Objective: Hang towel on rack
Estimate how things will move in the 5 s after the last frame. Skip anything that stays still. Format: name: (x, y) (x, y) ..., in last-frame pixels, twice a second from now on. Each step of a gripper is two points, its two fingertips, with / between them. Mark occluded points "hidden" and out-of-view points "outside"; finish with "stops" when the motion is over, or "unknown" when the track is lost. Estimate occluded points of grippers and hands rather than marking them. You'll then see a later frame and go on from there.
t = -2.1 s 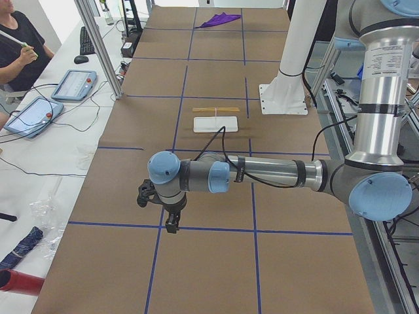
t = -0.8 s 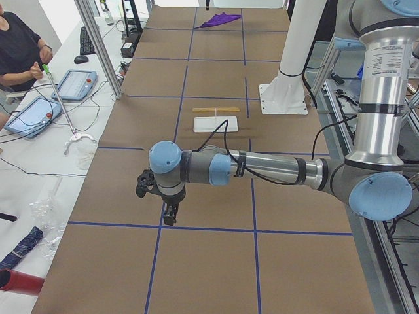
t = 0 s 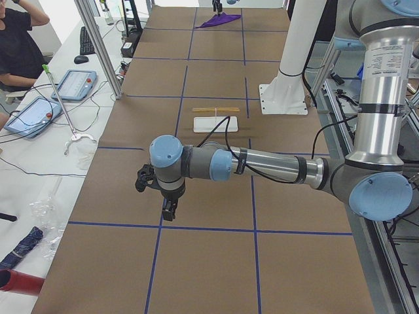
purple towel: (220, 20) (220, 20) (220, 20) (220, 20) (212, 18) (204, 15) (196, 16) (188, 19) (180, 23) (184, 31) (191, 40)
robot's left gripper: (172, 217)/(180, 194) (172, 217)/(180, 194) (172, 217)/(180, 194) (172, 216)/(180, 194) (172, 216)/(180, 194) (172, 216)/(180, 193) (169, 213)/(177, 191) (148, 198)/(161, 178) (138, 171)/(150, 152) (147, 133)/(153, 114) (169, 104)/(169, 85)
robot's right gripper: (219, 17)/(215, 13) (222, 20)/(218, 16) (223, 21)/(218, 17) (221, 21)/(219, 19) (217, 20)/(217, 20) (209, 12)/(209, 12) outside (180, 2)/(180, 2) (179, 13)/(179, 13) (184, 30)/(184, 30) (193, 31)/(193, 32)

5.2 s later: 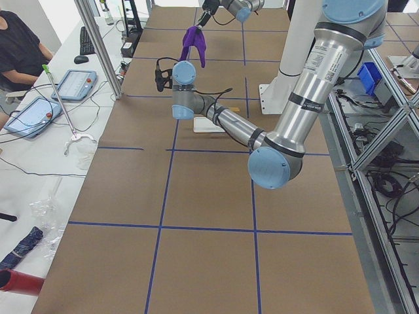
purple towel: (194, 43) (197, 44) (201, 45) (203, 46) (204, 47) (205, 53) (205, 72) (199, 78) (190, 78) (187, 78) (201, 75)
robot's left gripper: (178, 94)/(176, 75) (188, 72)/(182, 54) (195, 67)/(188, 50) (196, 65)/(189, 48) (195, 63)/(190, 50) (192, 57)/(192, 57) (192, 57)/(192, 57) (192, 56)/(191, 56) (191, 51)/(191, 50) (190, 39)/(189, 38) (198, 36)/(198, 35)
robot's right gripper: (196, 32)/(195, 33) (203, 34)/(202, 35) (203, 34)/(202, 34) (205, 36)/(205, 36) (206, 35)/(206, 35) (207, 34)/(206, 34) (212, 32)/(207, 35) (225, 25)/(217, 31) (216, 10)/(211, 13) outside outside

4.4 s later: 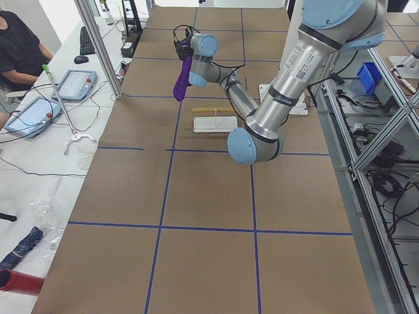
purple towel: (183, 78) (197, 75) (211, 72) (217, 77) (216, 89) (214, 99) (212, 106) (209, 112) (210, 116) stops
robot's left gripper: (189, 41)/(188, 41) (196, 35)/(196, 35) (204, 43)/(204, 42) (210, 54)/(210, 54) (209, 74)/(209, 73) (209, 92)/(209, 91) (206, 111)/(206, 111) (205, 122)/(205, 122) (206, 130)/(204, 125) (208, 138)/(204, 124) (200, 144)/(199, 131)
robot's right gripper: (202, 1)/(199, 3) outside (202, 2)/outside (212, 1)/outside stops

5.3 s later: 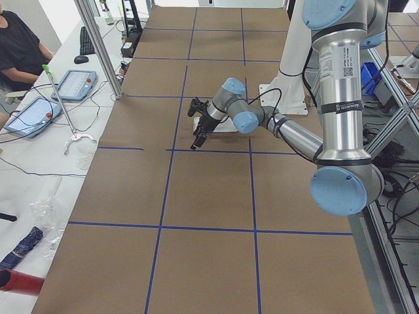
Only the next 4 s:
robot's left gripper: (192, 148)/(195, 136) (180, 161)/(186, 148) (173, 185)/(181, 168) (174, 207)/(180, 186) (178, 229)/(184, 206) stops

